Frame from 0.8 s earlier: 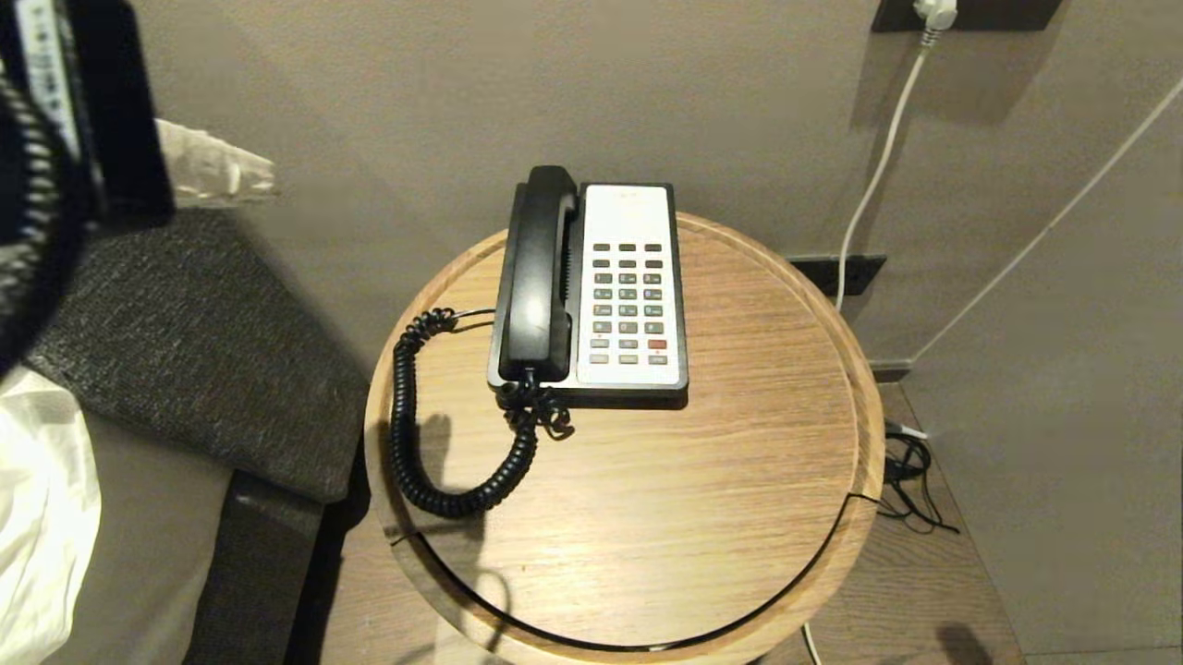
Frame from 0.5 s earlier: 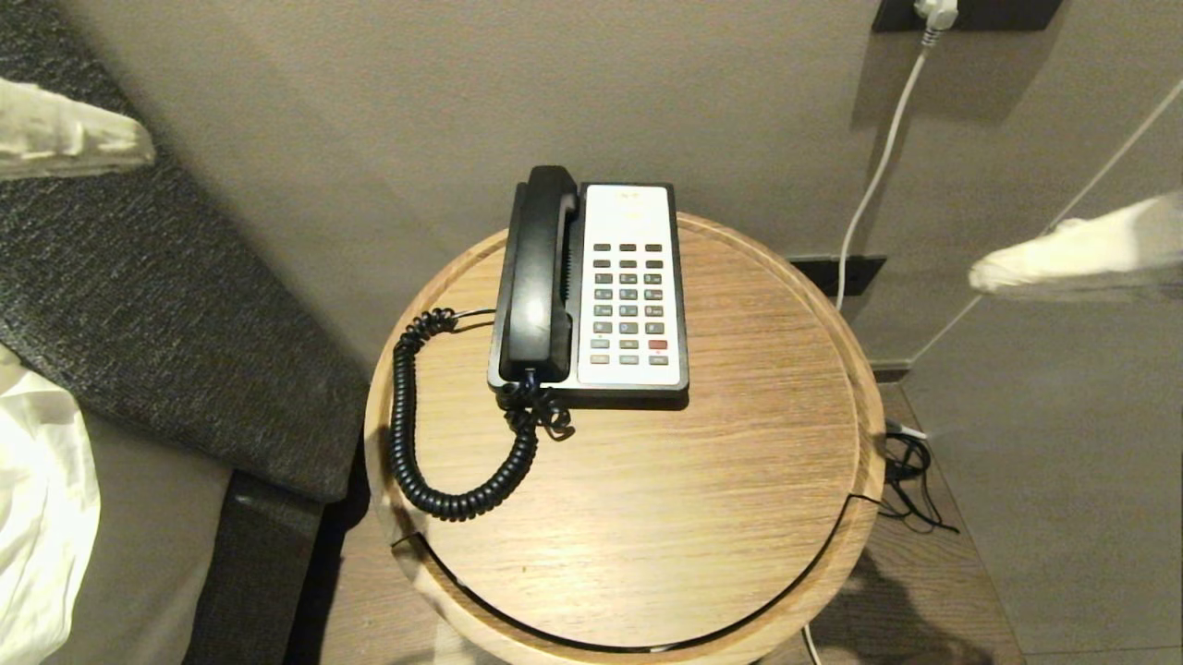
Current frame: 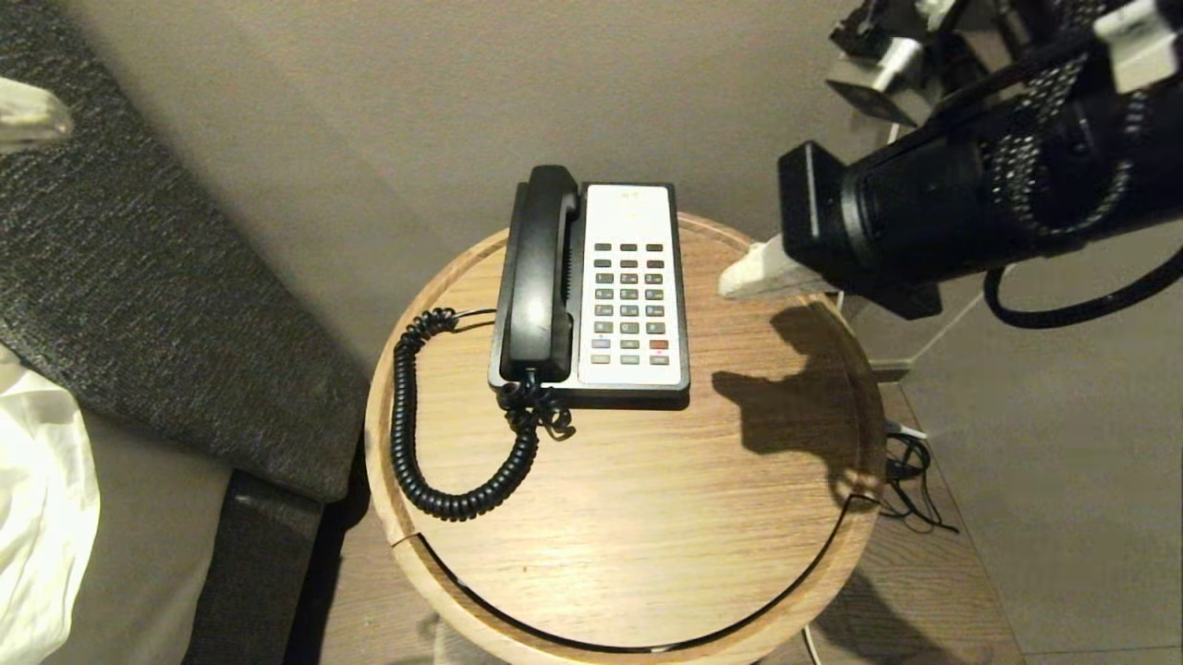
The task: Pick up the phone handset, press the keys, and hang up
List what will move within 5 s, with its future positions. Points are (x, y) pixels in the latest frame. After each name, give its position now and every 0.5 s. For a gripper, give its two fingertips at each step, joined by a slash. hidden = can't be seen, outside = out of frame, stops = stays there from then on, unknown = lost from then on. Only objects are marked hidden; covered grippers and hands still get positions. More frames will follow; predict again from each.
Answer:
robot's left gripper: (12, 76)/(19, 71) outside outside outside outside outside outside outside stops
robot's right gripper: (720, 283)/(722, 284) (662, 339)/(665, 340) (642, 355)/(645, 355) (648, 354)/(650, 354) (649, 353)/(652, 353) (692, 300)/(695, 301) (874, 218)/(876, 220) outside outside stops

